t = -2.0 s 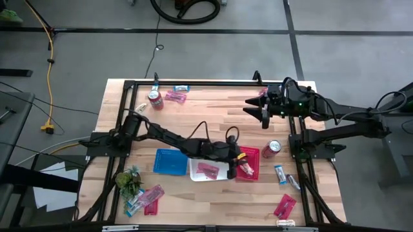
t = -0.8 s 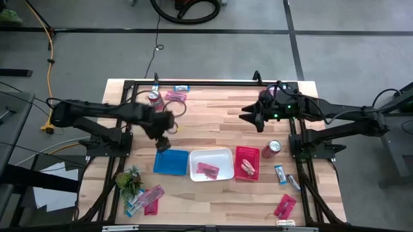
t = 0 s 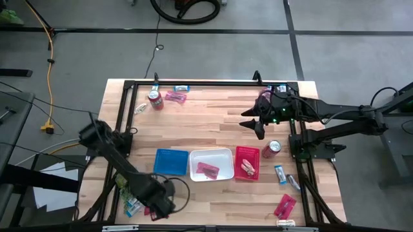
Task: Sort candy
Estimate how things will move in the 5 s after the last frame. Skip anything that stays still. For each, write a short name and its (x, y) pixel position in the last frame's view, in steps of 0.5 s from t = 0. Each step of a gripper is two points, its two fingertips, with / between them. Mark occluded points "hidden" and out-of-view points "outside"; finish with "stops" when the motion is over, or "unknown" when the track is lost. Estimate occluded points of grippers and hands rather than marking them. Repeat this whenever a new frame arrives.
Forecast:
light pink candy packet: hidden (150, 196) hidden (208, 162) (213, 163) stops
dark pink candy packet: (285, 206) (285, 206) (285, 206) (285, 206) (285, 206) (285, 206) (285, 206) (285, 206) (285, 207) hidden (226, 165)
robot's left gripper: (155, 194)/(157, 203) (155, 192)/(157, 198) (169, 181)/(169, 181) (209, 160)/(209, 160) (210, 155)/(211, 160) (178, 107)/(183, 116) (169, 103)/(172, 113) (169, 103)/(172, 113) (169, 102)/(172, 112) (166, 96)/(171, 106) (169, 96)/(173, 105)
robot's right gripper: (239, 123)/(241, 115) (241, 126)/(243, 117) (242, 127)/(243, 118) (243, 126)/(244, 117) (245, 134)/(245, 126) (269, 181)/(273, 175) (277, 211)/(287, 208) (278, 208)/(288, 206) (284, 207)/(285, 206) (262, 177)/(262, 177) (217, 167)/(217, 167)

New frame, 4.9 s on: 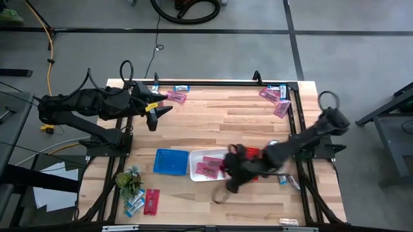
dark pink candy packet: (226, 165) hidden (213, 168) stops
light pink candy packet: (282, 108) (282, 108) (282, 108) hidden (282, 108) (282, 108) hidden hidden hidden hidden (218, 136)
robot's left gripper: (168, 97)/(172, 106) (169, 97)/(173, 106) (169, 96)/(173, 106) (187, 95)/(192, 104) (194, 80)/(200, 87) (188, 69)/(194, 76) (177, 60)/(183, 67) (166, 56)/(171, 64) (186, 79)/(188, 86) (195, 109)/(196, 115) (194, 120)/(194, 128)
robot's right gripper: (221, 169)/(221, 169) (216, 167)/(216, 166) (220, 156)/(226, 148) (256, 114)/(265, 111) (274, 107)/(283, 107) (279, 107)/(288, 110) (275, 113)/(278, 113) (267, 107)/(267, 107) (246, 103)/(246, 103) (236, 119)/(236, 119) (219, 137)/(219, 137)

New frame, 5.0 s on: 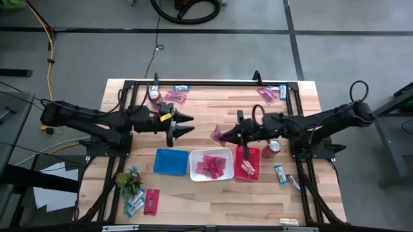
light pink candy packet: (218, 136) (211, 133) (210, 132) (210, 132) (213, 140) (219, 158) (212, 164) (208, 168) stops
robot's left gripper: (194, 120)/(194, 128) (189, 127)/(189, 136) (189, 127)/(189, 137) (189, 126)/(189, 135) (189, 126)/(189, 135) (189, 126)/(189, 135) (188, 123)/(189, 132) (188, 123)/(189, 132) (188, 124)/(189, 133) (186, 126)/(187, 135) (165, 166)/(167, 176)
robot's right gripper: (219, 137)/(219, 137) (211, 134)/(211, 134) (211, 135)/(211, 135) (211, 135)/(211, 135) (211, 136)/(211, 136) (224, 159)/(224, 159) (213, 167)/(214, 165) (215, 171)/(215, 162) (218, 172)/(215, 160) (219, 154)/(219, 142) (229, 145)/(231, 133)

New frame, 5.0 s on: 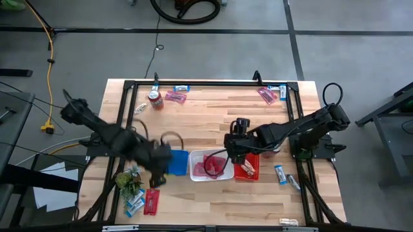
dark pink candy packet: (152, 202) hidden hidden hidden hidden (162, 200) (174, 173) (187, 152) (197, 144) (207, 156) (207, 156)
robot's left gripper: (165, 166)/(167, 176) (143, 203)/(149, 211) (145, 203)/(152, 207) (148, 204)/(156, 207) (148, 204)/(156, 206) (156, 207)/(156, 207) (167, 189)/(167, 189) (197, 141)/(197, 141) (198, 148)/(198, 148) (204, 158)/(204, 158) (204, 155)/(204, 155)
robot's right gripper: (229, 145)/(231, 133) (230, 147)/(230, 135) (230, 148)/(230, 136) (228, 149)/(228, 137) (228, 149)/(228, 137) (228, 149)/(228, 137) (232, 153)/(231, 142) (234, 151)/(235, 139) (226, 148)/(229, 137) (212, 155)/(214, 144) (215, 157)/(217, 150)

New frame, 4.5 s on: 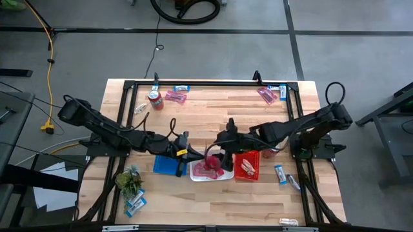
blue and white candy bar: (281, 175) (281, 175) (281, 175) (281, 175) (281, 175) (281, 175) hidden hidden hidden hidden (224, 143)
robot's left gripper: (204, 158)/(204, 158) (204, 155)/(204, 155) (204, 153)/(204, 153) (205, 150)/(205, 156) (192, 118)/(193, 128) (186, 112)/(189, 122) (186, 112)/(188, 123) (186, 112)/(188, 123) (186, 113)/(188, 123) (186, 112)/(188, 123) (199, 129)/(199, 140)
robot's right gripper: (212, 155)/(214, 144) (215, 157)/(217, 150) (214, 157)/(215, 149) (214, 158)/(215, 149) (229, 145)/(231, 138) (265, 182)/(269, 175) (281, 181)/(289, 177) (276, 180)/(283, 177) (279, 183)/(279, 183) (265, 170)/(265, 170) (218, 148)/(218, 148)

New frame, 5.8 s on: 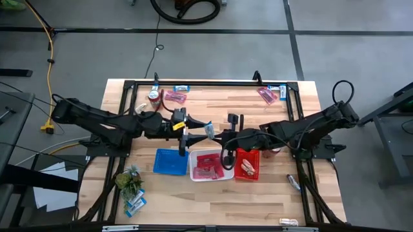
blue and white candy bar: (210, 130) (208, 131) (193, 129) (171, 140) (172, 161) (177, 164) stops
robot's left gripper: (207, 127)/(208, 137) (213, 128)/(214, 133) (199, 122)/(199, 123) (174, 151)/(174, 151) (173, 162)/(173, 163) (171, 157)/(174, 164) (164, 126)/(168, 133) (162, 118)/(166, 125) (166, 107)/(169, 116) (176, 109)/(179, 116) (173, 98)/(177, 103)
robot's right gripper: (211, 138)/(211, 138) (211, 138)/(211, 138) (218, 133)/(220, 125) (234, 136)/(240, 124) (236, 137)/(241, 125) (237, 140)/(242, 128) (252, 137)/(260, 128) (255, 131)/(266, 127) (246, 114)/(256, 113) (253, 100)/(263, 102) (256, 95)/(266, 95)

